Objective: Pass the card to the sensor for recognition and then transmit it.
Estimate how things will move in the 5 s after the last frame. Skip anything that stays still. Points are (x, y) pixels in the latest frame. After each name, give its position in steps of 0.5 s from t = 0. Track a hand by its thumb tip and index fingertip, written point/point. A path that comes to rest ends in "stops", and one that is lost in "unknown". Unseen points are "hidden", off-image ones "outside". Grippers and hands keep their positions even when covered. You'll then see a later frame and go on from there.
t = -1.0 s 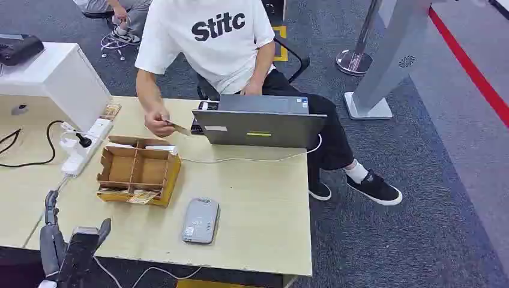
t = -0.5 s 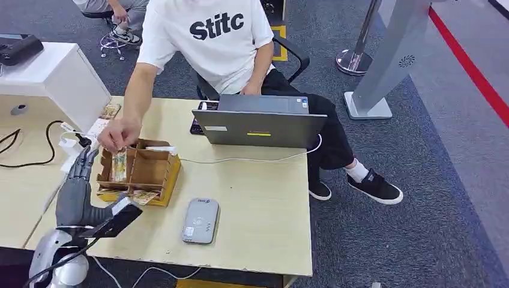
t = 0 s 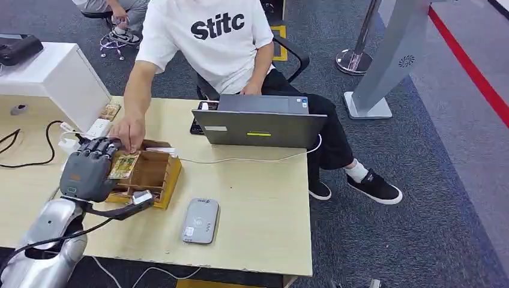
yellow printed card: (123, 165) (147, 160) (210, 190) (216, 204) (207, 207) (193, 185) (175, 148) (167, 128) (165, 119) stops
left robot hand: (122, 175)/(118, 143) (145, 167)/(148, 150) (206, 194)/(215, 182) (216, 208)/(226, 198) (207, 209)/(216, 199) (191, 189)/(196, 177) (172, 155)/(173, 141) (172, 154)/(174, 130) (183, 173)/(191, 136) (190, 199)/(202, 159) (188, 222)/(201, 184)
human hand on the left: (134, 150)/(127, 152) (154, 122)/(148, 123) (168, 126)/(164, 131) (171, 130)/(169, 136) (172, 133)/(170, 139) (173, 131)/(172, 142) (174, 125)/(175, 144) (171, 124)/(173, 142) (167, 126)/(166, 135) stops

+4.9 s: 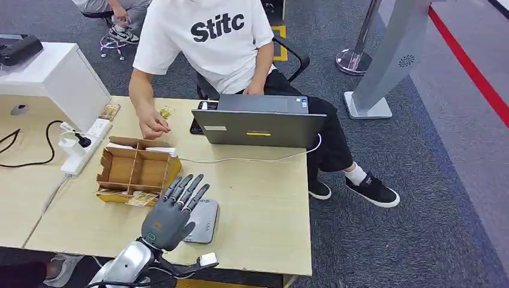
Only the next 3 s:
pale printed card: (141, 199) hidden hidden (143, 199) (144, 199) (126, 187) (111, 167)
left robot hand: (193, 224)/(208, 185) (167, 217)/(176, 177) (157, 217)/(164, 177) (146, 217)/(152, 177) (140, 211)/(142, 192) (130, 193)/(128, 181) (115, 171)/(106, 161)
human hand on the left: (168, 126)/(167, 131) (169, 127)/(167, 132) (169, 128)/(167, 132) (169, 128)/(168, 133) (169, 128)/(168, 133) (166, 121)/(165, 126) (128, 146)/(114, 151)

